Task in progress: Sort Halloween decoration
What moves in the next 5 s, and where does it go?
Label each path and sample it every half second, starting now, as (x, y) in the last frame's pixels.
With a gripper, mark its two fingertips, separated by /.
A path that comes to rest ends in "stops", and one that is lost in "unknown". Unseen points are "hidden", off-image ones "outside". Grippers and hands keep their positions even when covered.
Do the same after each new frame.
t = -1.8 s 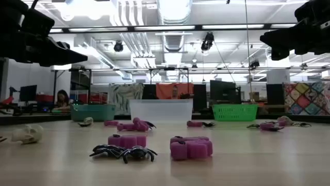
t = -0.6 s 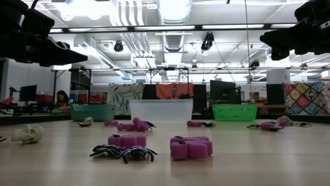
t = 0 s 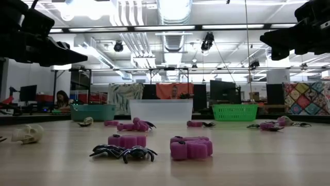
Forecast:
robot's left gripper: (86, 60)/(84, 60) (86, 60)/(84, 60) (86, 60)/(84, 60) (86, 60)/(84, 60) (86, 60)/(84, 60) (86, 60)/(84, 60) (86, 60)/(84, 60) (87, 53)/(85, 53) (84, 10)/(82, 4) (94, 18)/(93, 13) (100, 34)/(100, 29)
robot's right gripper: (262, 47)/(259, 49) (262, 47)/(259, 49) (262, 47)/(259, 49) (262, 47)/(259, 49) (262, 47)/(259, 49) (262, 47)/(259, 49) (262, 47)/(259, 49) (262, 47)/(259, 49) (258, 38)/(256, 41) (237, 42)/(238, 45) (221, 55)/(222, 57)

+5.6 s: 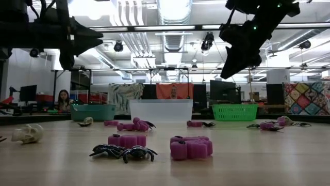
robot's left gripper: (103, 42)/(104, 37) (113, 36)/(114, 33) (123, 42)/(124, 38) (131, 30)/(132, 27) stops
robot's right gripper: (222, 77)/(223, 78) (219, 79)/(221, 79) (217, 77)/(218, 78) (195, 54)/(196, 56) (194, 44)/(194, 46) (199, 62)/(198, 63) (187, 92)/(187, 91) (190, 98)/(189, 94) (191, 99)/(191, 96) (194, 104)/(194, 100) (196, 107)/(197, 104)

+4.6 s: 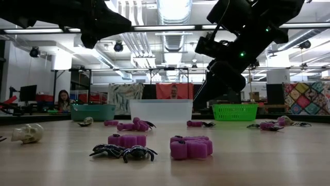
purple toy figure: (195, 123) (195, 123) (195, 123) (194, 123) (192, 123) (186, 112) (173, 83) (160, 88) hidden hidden hidden
robot's left gripper: (130, 28)/(131, 25) (130, 28)/(131, 25) (129, 25)/(130, 22) (129, 24)/(130, 21) (129, 23)/(130, 20) (129, 22)/(130, 19) (131, 5)/(132, 2) (136, 3)/(137, 1) (130, 15)/(132, 14) (131, 19)/(133, 18) (124, 37)/(126, 36)
robot's right gripper: (195, 104)/(195, 101) (195, 112)/(196, 107) (191, 123)/(192, 118) (192, 125)/(194, 122) (193, 126)/(193, 126) (187, 112)/(187, 112) (172, 76)/(172, 76) (156, 81)/(156, 81) (160, 105)/(160, 105) (159, 102)/(162, 102) (171, 76)/(174, 77)

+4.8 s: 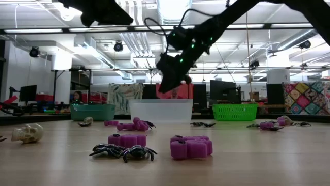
small beige skull: (88, 121) (88, 121) (88, 121) (88, 121) (88, 121) (88, 121) (88, 121) (88, 121) (88, 121) (87, 107) (91, 83)
robot's left gripper: (130, 24)/(132, 22) (113, 55)/(115, 53) (92, 77)/(95, 74) (80, 88)/(85, 87) (79, 101)/(88, 101) (82, 110)/(94, 110) (84, 119)/(97, 119) (85, 121)/(94, 122) (86, 121)/(91, 122) (85, 109)/(89, 109) (93, 82)/(96, 81)
robot's right gripper: (161, 89)/(164, 89) (181, 63)/(183, 65) (185, 44)/(185, 46) (185, 46)/(185, 48) (185, 46)/(185, 48) (192, 46)/(192, 47) (192, 46)/(192, 48) (192, 46)/(192, 48) (192, 46)/(193, 48) (193, 48)/(193, 49) (202, 54)/(202, 55)

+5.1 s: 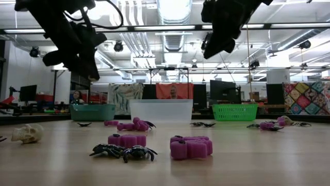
small beige skull: (92, 78) (92, 87) (93, 96) (93, 103) hidden hidden hidden hidden hidden hidden hidden
robot's left gripper: (93, 79)/(97, 78) (90, 84)/(93, 84) (87, 98)/(90, 98) (96, 104)/(99, 105) (95, 106)/(100, 107) (96, 100)/(101, 100) (112, 61)/(116, 60) (125, 31)/(127, 28) (127, 38)/(129, 36) (126, 37)/(129, 35) (135, 39)/(137, 38)
robot's right gripper: (206, 57)/(206, 58) (213, 72)/(212, 73) (209, 70)/(209, 71) (209, 70)/(209, 71) (209, 70)/(209, 71) (215, 71)/(216, 73) (234, 74)/(235, 77) (277, 91)/(279, 91) (277, 93)/(279, 93) (295, 98)/(295, 98) (231, 85)/(230, 86)

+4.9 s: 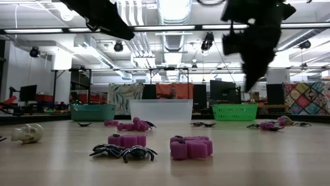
black plastic spider: (209, 125) (209, 125) (209, 125) (209, 125) (209, 125) (209, 125) (209, 125) (207, 122) (205, 99) (204, 67) (216, 73)
robot's left gripper: (131, 38)/(134, 37) (150, 46)/(151, 44) (179, 59)/(183, 57) (185, 67)/(189, 67) (185, 70)/(187, 70) (184, 70)/(187, 70) (181, 71)/(183, 72) (166, 43)/(167, 43) (161, 24)/(162, 22) (159, 22)/(160, 20) outside
robot's right gripper: (242, 89)/(242, 90) (217, 94)/(216, 94) (217, 96)/(216, 96) (219, 97)/(218, 97) (213, 101)/(211, 101) (212, 126)/(212, 124) (211, 129)/(210, 128) (209, 123)/(209, 122) (204, 106)/(204, 107) (199, 58)/(199, 60) (212, 74)/(215, 75)

